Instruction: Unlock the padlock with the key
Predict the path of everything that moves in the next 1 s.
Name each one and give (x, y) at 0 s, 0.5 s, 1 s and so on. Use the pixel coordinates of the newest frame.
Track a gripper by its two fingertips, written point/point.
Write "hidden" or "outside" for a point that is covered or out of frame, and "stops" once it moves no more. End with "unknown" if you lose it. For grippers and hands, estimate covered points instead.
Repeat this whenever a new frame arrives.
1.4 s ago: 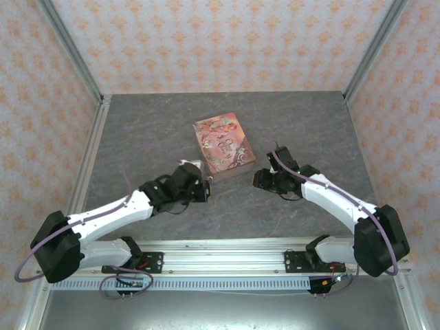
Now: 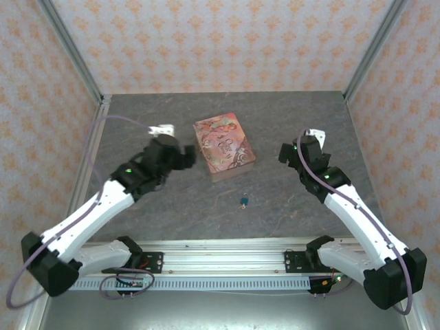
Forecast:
robot's left gripper: (163, 149)/(190, 148) (131, 166)/(155, 162) (125, 160)/(149, 155)
robot's right gripper: (289, 148)/(316, 155) (310, 158)/(333, 168) (302, 153)/(326, 161)

